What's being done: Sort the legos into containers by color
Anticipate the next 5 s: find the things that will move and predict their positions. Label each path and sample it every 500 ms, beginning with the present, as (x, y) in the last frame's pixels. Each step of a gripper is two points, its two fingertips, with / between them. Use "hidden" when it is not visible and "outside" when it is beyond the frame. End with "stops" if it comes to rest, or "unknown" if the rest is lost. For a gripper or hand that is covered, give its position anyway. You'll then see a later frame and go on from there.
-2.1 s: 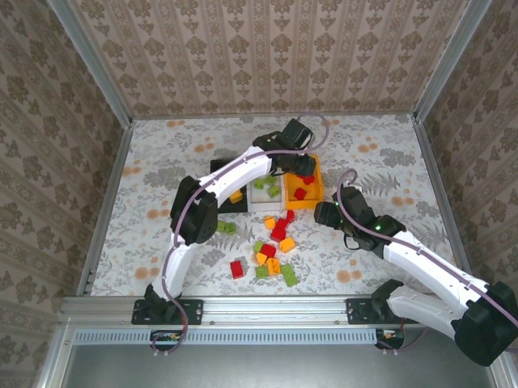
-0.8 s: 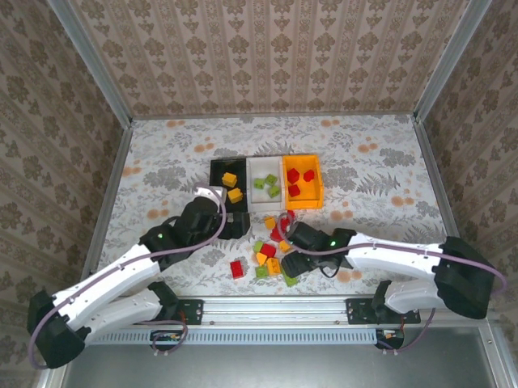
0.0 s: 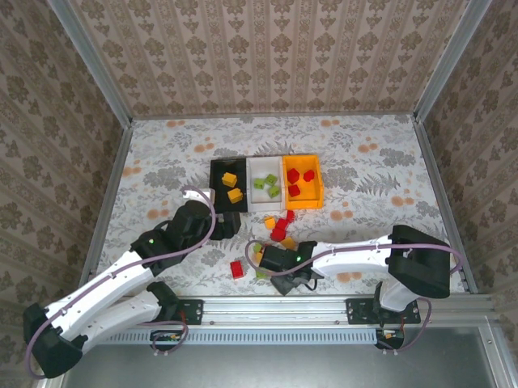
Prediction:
robot's left gripper: (206, 214)/(235, 215) (205, 214)/(234, 215) (204, 218)/(232, 218) (202, 224)/(230, 223) (206, 229)/(233, 229) (234, 242)/(257, 249) (244, 238)/(259, 242) (238, 238)/(253, 242) (242, 239)/(260, 244) (243, 242)/(252, 245) (262, 189)/(270, 190)
robot's right gripper: (282, 282)/(295, 270) (302, 263)/(309, 260) (285, 208)/(292, 206) (259, 177)/(269, 176) (261, 179)/(281, 177) (279, 199)/(299, 197) (284, 196)/(306, 195) (286, 195)/(307, 194) (289, 190)/(311, 190) (292, 189)/(314, 190) (298, 193)/(320, 194)

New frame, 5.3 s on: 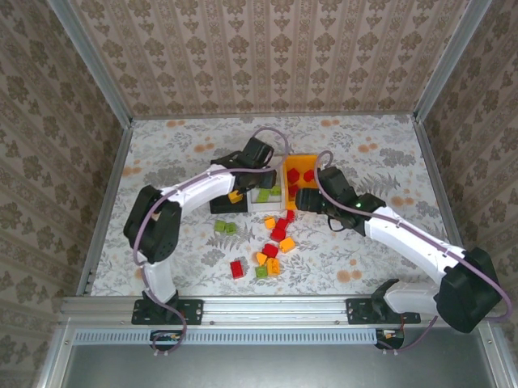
orange brick: (287, 244) (287, 244) hidden hidden hidden hidden (226, 188) (224, 191) (224, 191) (224, 191) hidden
robot's left gripper: (262, 177)/(271, 178) (256, 171)/(283, 174) (239, 201)/(266, 205) (217, 207)/(246, 208) (205, 212)/(234, 211) (195, 229)/(223, 225) (205, 237)/(231, 236) (225, 262)/(248, 266) (228, 266)/(242, 270) (230, 262)/(238, 264) (256, 195)/(265, 197)
robot's right gripper: (301, 196)/(323, 198) (294, 222)/(315, 220) (283, 247)/(302, 238) (282, 243)/(294, 238) (287, 231)/(298, 227) (228, 188)/(238, 185) (214, 175)/(233, 171) (241, 178)/(261, 174) (263, 182)/(284, 179) (272, 182)/(293, 181) (301, 184)/(322, 187)

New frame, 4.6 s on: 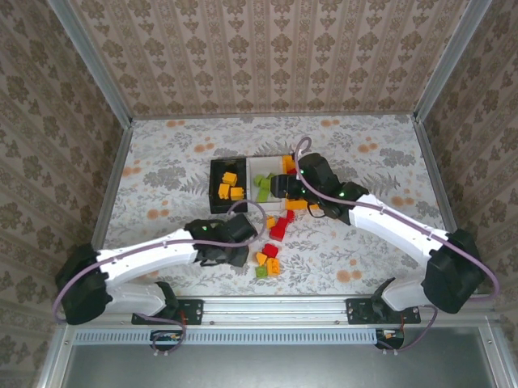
robot's left gripper: (232, 252)/(241, 255) (268, 184)/(276, 186) (300, 166)/(312, 170) (284, 162)/(311, 168) (233, 198)/(261, 203) (216, 210)/(244, 212) (212, 212)/(240, 213) (211, 213)/(239, 213) (212, 216)/(239, 216) (214, 219)/(242, 219) (235, 222)/(261, 228)
robot's right gripper: (275, 182)/(295, 180) (308, 188)/(329, 191) (325, 196)/(346, 201) (311, 206)/(333, 209) (276, 234)/(299, 231) (269, 228)/(292, 227) (285, 231)/(304, 231) (285, 233)/(297, 232) (308, 197)/(319, 199) (295, 175)/(308, 178) (293, 174)/(315, 178)

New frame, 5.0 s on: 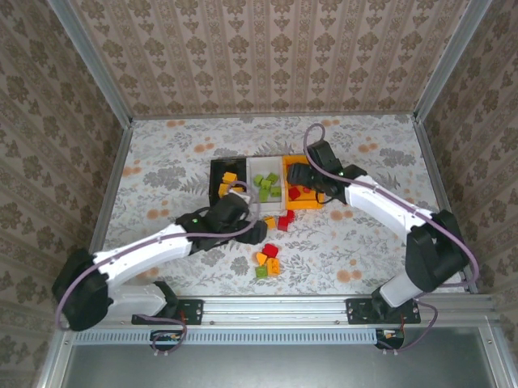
red brick: (270, 251) hidden hidden hidden hidden hidden (306, 193) stops
robot's left gripper: (236, 222)/(261, 228) (257, 239)/(277, 250) (260, 246)/(275, 256) (264, 247)/(272, 251) (279, 191)/(287, 194) (296, 170)/(309, 174) (281, 176)/(307, 184) (223, 215)/(251, 220) (209, 221)/(238, 223) stops
robot's right gripper: (293, 174)/(315, 179) (305, 193)/(328, 197) (308, 192)/(331, 197) (310, 192)/(333, 198) (317, 194)/(340, 200) (321, 194)/(344, 201) (320, 197)/(343, 204) (280, 244)/(302, 235) (265, 268)/(281, 253) (275, 266)/(287, 254) (276, 268)/(289, 256)

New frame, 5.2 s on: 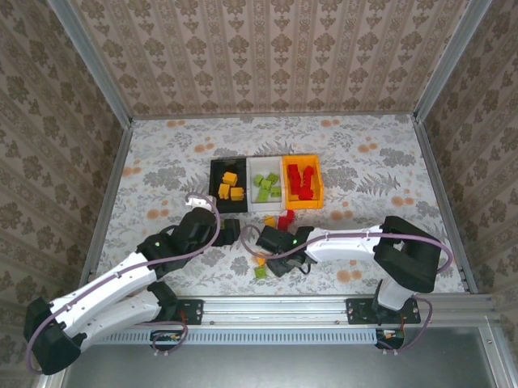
orange wedge brick: (261, 259) (261, 259) (261, 259) (261, 259) hidden hidden hidden hidden hidden (222, 200) hidden
robot's left gripper: (205, 222)/(234, 222) (202, 225)/(230, 225) (198, 233)/(225, 230) (197, 234)/(224, 232) (234, 234)/(260, 241) (251, 250)/(268, 258) (256, 254)/(264, 258) (233, 195)/(242, 196) (221, 173)/(240, 173) (216, 170)/(246, 171) (188, 209)/(217, 206)
robot's right gripper: (276, 265)/(286, 256) (270, 233)/(277, 228) (226, 178)/(235, 175) (215, 172)/(235, 167) (255, 189)/(279, 185) (287, 197)/(311, 194) (297, 192)/(322, 192) (299, 194)/(324, 194) (299, 196)/(324, 196) (266, 245)/(288, 234) (251, 273)/(267, 256)

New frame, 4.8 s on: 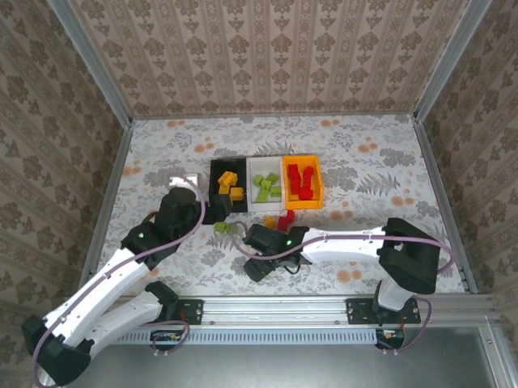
small green brick: (261, 272) hidden hidden hidden (255, 190) stops
robot's left gripper: (196, 198)/(225, 196) (183, 213)/(212, 208) (179, 216)/(208, 210) (189, 228)/(217, 223) (195, 232)/(223, 228) (208, 224)/(230, 223) (203, 221)/(220, 219) (198, 229)/(212, 227) (199, 232)/(220, 229) (201, 233)/(212, 231) (218, 222)/(226, 222)
robot's right gripper: (252, 269)/(271, 252) (258, 275)/(268, 264) (274, 255)/(281, 249) (270, 195)/(280, 192) (257, 173)/(276, 171) (266, 179)/(287, 177) (270, 182)/(292, 180) (270, 179)/(293, 177) (271, 179)/(294, 177) (274, 180)/(296, 178) (282, 186)/(305, 185)

